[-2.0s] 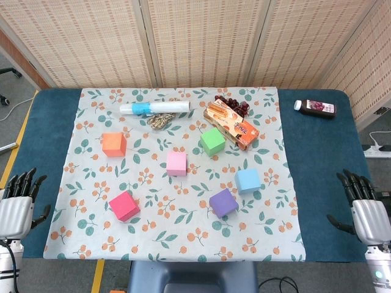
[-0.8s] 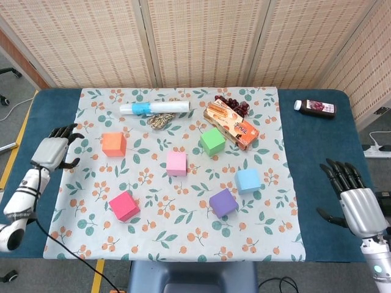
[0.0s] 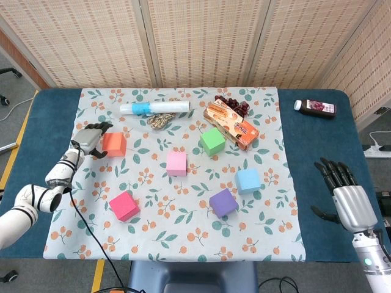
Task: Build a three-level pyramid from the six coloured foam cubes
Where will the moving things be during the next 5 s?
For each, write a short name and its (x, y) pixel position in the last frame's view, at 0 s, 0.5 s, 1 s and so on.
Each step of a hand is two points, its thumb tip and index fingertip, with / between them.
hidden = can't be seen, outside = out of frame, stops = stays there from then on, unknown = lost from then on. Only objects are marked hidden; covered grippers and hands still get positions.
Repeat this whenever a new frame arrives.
orange foam cube: (114, 145) (114, 145) (122, 144) (142, 161) (148, 161) (153, 162) (155, 164) stops
left robot hand: (106, 153)/(112, 125) (107, 151)/(112, 132) (114, 152)/(119, 131) (132, 168)/(141, 148) (139, 169)/(147, 148) (146, 170)/(152, 149) (148, 173)/(155, 145) (149, 173)/(158, 146) (150, 173)/(157, 151) (152, 171)/(158, 150) (153, 171)/(160, 150)
right robot hand: (311, 206)/(315, 163) (312, 206)/(316, 163) (313, 208)/(317, 164) (314, 210)/(319, 167) (318, 211)/(323, 167) (321, 211)/(327, 167) (324, 211)/(331, 167) (325, 212)/(332, 168) (325, 211)/(333, 167) (327, 211)/(336, 168) (330, 211)/(339, 168)

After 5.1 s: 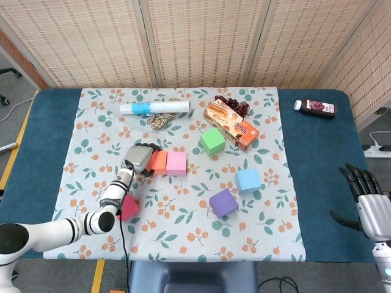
light blue foam cube: (247, 181) (247, 181) (247, 181) (247, 181) (247, 181) (247, 181) (247, 181) (247, 181) (248, 182) (236, 176) (214, 169)
left robot hand: (153, 171)/(160, 150) (155, 172)/(162, 151) (155, 172)/(162, 151) (155, 172)/(162, 150) (156, 172)/(164, 145) (143, 170)/(150, 140) (113, 172)/(119, 144) (97, 187)/(103, 159) (98, 193)/(105, 165) stops
right robot hand: (331, 211)/(340, 168) (333, 212)/(343, 168) (334, 212)/(345, 169) (334, 212)/(345, 169) (333, 213)/(344, 169) (321, 209)/(327, 166) (291, 202)/(284, 161) (264, 195)/(250, 159) (257, 193)/(246, 164) (242, 186)/(234, 163) (221, 179)/(214, 156)

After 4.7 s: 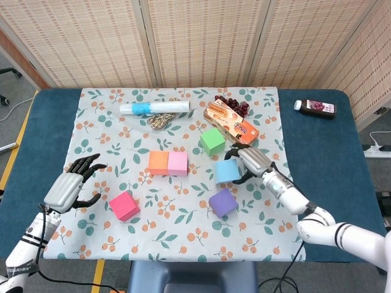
light blue foam cube: (227, 172) (206, 168) stops
green foam cube: (213, 142) (210, 140) (210, 138) (211, 140) (211, 140) (212, 141) (214, 139) (250, 149) (285, 162) stops
left robot hand: (100, 195)/(106, 166) (100, 195)/(106, 167) (99, 196)/(106, 167) (97, 197)/(103, 166) (92, 197)/(97, 166) (88, 197)/(91, 167) (88, 198)/(91, 167) (93, 200)/(97, 169) (95, 202)/(100, 171) (93, 203)/(97, 171) (92, 204)/(97, 172)
right robot hand: (233, 182)/(225, 158) (212, 178)/(206, 154) (211, 175)/(204, 150) (221, 176)/(209, 138) (223, 157)/(209, 123) (221, 151)/(209, 124) (221, 148)/(212, 125) (253, 154)/(244, 129) (275, 165)/(265, 135) (250, 172)/(237, 138) (219, 176)/(210, 144)

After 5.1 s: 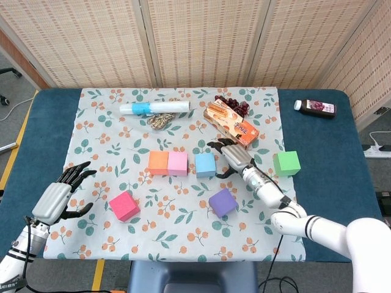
light blue foam cube: (205, 165) (205, 165) (200, 163) (202, 162) (201, 162) (199, 163) (198, 163) stops
right robot hand: (216, 175)/(207, 144) (210, 174)/(202, 149) (204, 173)/(198, 150) (203, 173)/(197, 150) (201, 171)/(196, 150) (199, 171)/(195, 150) (197, 172)/(193, 150) stops

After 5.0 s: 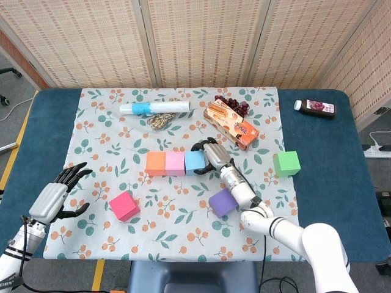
left robot hand: (89, 204)/(92, 171) (89, 204)/(92, 171) (89, 204)/(92, 171) (88, 204)/(92, 171) (89, 204)/(93, 170) (92, 204)/(96, 170) (92, 204)/(97, 170) (91, 205)/(95, 171) (96, 206)/(103, 174) (112, 215)/(123, 184) (119, 220)/(131, 190)
right robot hand: (194, 172)/(191, 150) (193, 172)/(190, 150) (192, 172)/(188, 149) (192, 172)/(188, 145) (198, 172)/(193, 138) (209, 172)/(202, 139) (210, 178)/(204, 147) (204, 182)/(198, 151) (212, 175)/(206, 141) (239, 167)/(236, 129) (251, 169)/(248, 131)

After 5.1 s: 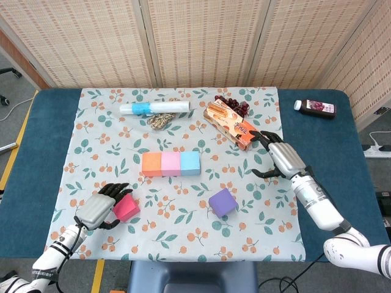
red foam cube: (124, 206) (124, 206) (121, 204) (117, 200) (114, 187) (138, 161) (155, 154) (155, 156) (160, 158) stops
left robot hand: (119, 220)/(132, 190) (129, 219)/(137, 186) (122, 215)/(128, 183) (117, 210)/(121, 178) (113, 198)/(117, 173) (134, 172)/(147, 150) (150, 162)/(165, 143) (150, 163)/(165, 145) (156, 165)/(170, 147) stops
right robot hand: (252, 170)/(249, 132) (255, 170)/(253, 132) (257, 170)/(255, 132) (259, 170)/(257, 132) (261, 167)/(261, 129) (275, 171)/(276, 131) (281, 176)/(284, 136) (282, 176)/(285, 136) (282, 176)/(287, 136) stops

